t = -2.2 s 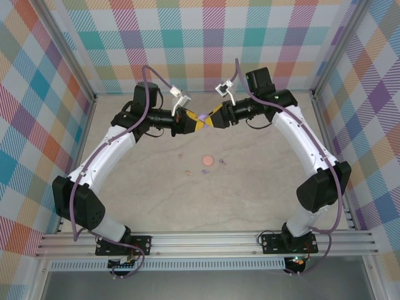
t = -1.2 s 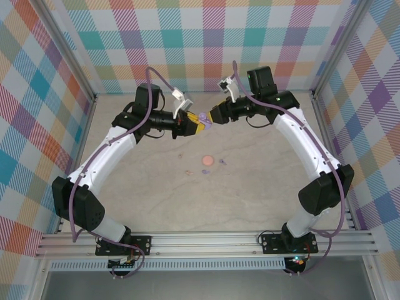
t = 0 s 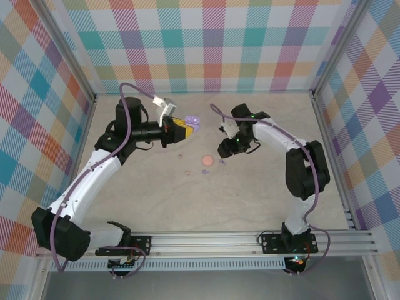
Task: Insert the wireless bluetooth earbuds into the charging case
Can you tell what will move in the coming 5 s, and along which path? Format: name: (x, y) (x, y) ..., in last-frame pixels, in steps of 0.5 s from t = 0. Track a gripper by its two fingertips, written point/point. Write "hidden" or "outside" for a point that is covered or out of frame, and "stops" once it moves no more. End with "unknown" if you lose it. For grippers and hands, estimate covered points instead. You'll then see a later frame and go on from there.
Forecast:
purple charging case: (193, 124) (191, 124) (191, 124) (191, 124) (190, 125) (188, 126) (186, 131) (190, 138) (198, 139) (197, 137) (196, 136)
robot's left gripper: (190, 127)/(192, 129) (189, 128)/(190, 130) (188, 128)/(190, 130) (188, 128)/(190, 130) (188, 129)/(190, 131) (187, 129)/(189, 131) (184, 135)/(186, 136) (188, 143)/(191, 144) (196, 144)/(198, 145) (196, 141)/(198, 143) (195, 140)/(197, 142)
robot's right gripper: (221, 156)/(229, 153) (219, 162)/(225, 158) (218, 162)/(224, 158) (219, 164)/(224, 160) (220, 163)/(224, 160) (222, 161)/(226, 159) (228, 149)/(231, 149) (220, 138)/(222, 138) (206, 135)/(209, 135) (200, 131)/(203, 130) (198, 128)/(201, 127)

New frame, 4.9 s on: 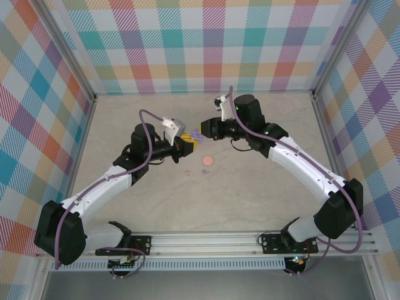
purple charging case: (196, 136) (196, 135) (196, 135) (196, 135) (197, 134) (197, 134) (196, 133) (196, 132) (193, 131) (185, 129) (178, 129)
robot's left gripper: (195, 140)/(197, 142) (195, 139)/(197, 141) (195, 139)/(197, 141) (196, 139)/(198, 141) (196, 139)/(198, 140) (196, 138)/(198, 139) (195, 136)/(197, 138) (195, 136)/(197, 138) (194, 135)/(196, 136) (181, 129)/(184, 131) (176, 133)/(179, 135)
robot's right gripper: (198, 128)/(201, 127) (197, 128)/(200, 128) (197, 128)/(200, 127) (197, 129)/(200, 128) (195, 129)/(199, 128) (196, 129)/(199, 128) (195, 130)/(199, 129) (194, 131)/(201, 129) (201, 129)/(211, 127) (213, 148)/(223, 145) (206, 172)/(213, 169)

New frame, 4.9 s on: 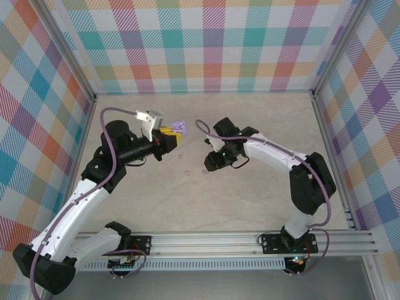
purple charging case: (179, 128) (174, 130) (173, 131) (172, 131) (172, 131) (172, 131) (171, 131) (171, 131) (170, 132) (169, 137) (171, 141)
purple earbud: (182, 127) (177, 129) (176, 129) (175, 129) (175, 129) (175, 130) (174, 129) (174, 129) (173, 130) (172, 136) (173, 140)
robot's left gripper: (177, 132)/(180, 134) (172, 134)/(174, 136) (171, 135)/(174, 137) (171, 135)/(173, 137) (170, 135)/(173, 137) (170, 136)/(173, 138) (170, 135)/(172, 137) (170, 135)/(172, 137) (168, 136)/(171, 138) (166, 138)/(169, 140) (170, 148)/(173, 150)
robot's right gripper: (208, 168)/(215, 165) (203, 177)/(209, 173) (201, 175)/(208, 170) (201, 178)/(208, 173) (200, 176)/(207, 171) (200, 174)/(205, 170) (203, 174)/(207, 171) (203, 174)/(206, 171) (204, 173)/(207, 171) (209, 171)/(212, 171) (211, 155)/(213, 155)

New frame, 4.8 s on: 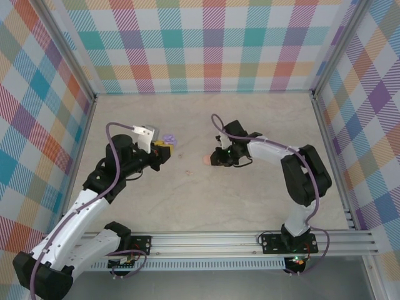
purple charging case: (169, 141) (173, 142) (179, 139) (185, 136) stops
purple earbud: (172, 139) (176, 141) (181, 138) (187, 135) hidden hidden hidden hidden hidden hidden hidden
robot's left gripper: (168, 145)/(171, 146) (172, 146)/(174, 147) (177, 142)/(180, 144) (186, 140)/(188, 142) stops
robot's right gripper: (211, 164)/(214, 165) (208, 142)/(210, 143) (206, 130)/(208, 130) (195, 127)/(197, 127) (190, 129)/(192, 128) (185, 131)/(187, 130) stops

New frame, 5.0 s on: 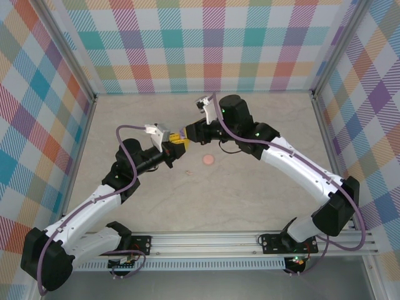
purple charging case: (186, 134) (186, 135) (188, 138) (190, 141) (193, 144) stops
purple earbud: (183, 133) (184, 134) (186, 136) (188, 139) (189, 141) hidden hidden hidden hidden (195, 149) (202, 163)
robot's left gripper: (186, 138)/(188, 140) (186, 139)/(188, 142) (188, 142)/(190, 144) (189, 144)/(191, 146) (192, 148)/(194, 150) (193, 151)/(195, 153) stops
robot's right gripper: (183, 131)/(187, 129) (185, 131)/(186, 130) (186, 132)/(187, 131) (186, 134)/(188, 133) (187, 135)/(188, 134) (188, 138)/(190, 137) (188, 141)/(192, 140) (188, 142)/(193, 141) (189, 141)/(191, 141) (193, 141)/(194, 141) (195, 144)/(196, 144)

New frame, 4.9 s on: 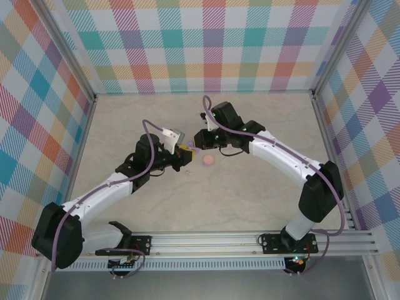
purple charging case: (194, 147) (184, 144) (163, 138) (146, 136) stops
purple earbud: (196, 147) (186, 143) (166, 136) (148, 134) stops
purple earbud: (205, 164) (189, 160) (178, 158) hidden hidden hidden (177, 158) hidden hidden hidden hidden
robot's left gripper: (192, 150)/(194, 152) (191, 155)/(194, 156) (159, 138)/(162, 138) (144, 141)/(148, 141) stops
robot's right gripper: (195, 143)/(196, 143) (203, 156)/(207, 156) (196, 160)/(201, 159) (175, 158)/(179, 157) (175, 163)/(180, 162) (175, 160)/(182, 158) (175, 157)/(182, 155) (174, 162)/(181, 159) (177, 161)/(181, 159) (186, 166)/(189, 164) (195, 168)/(200, 165)

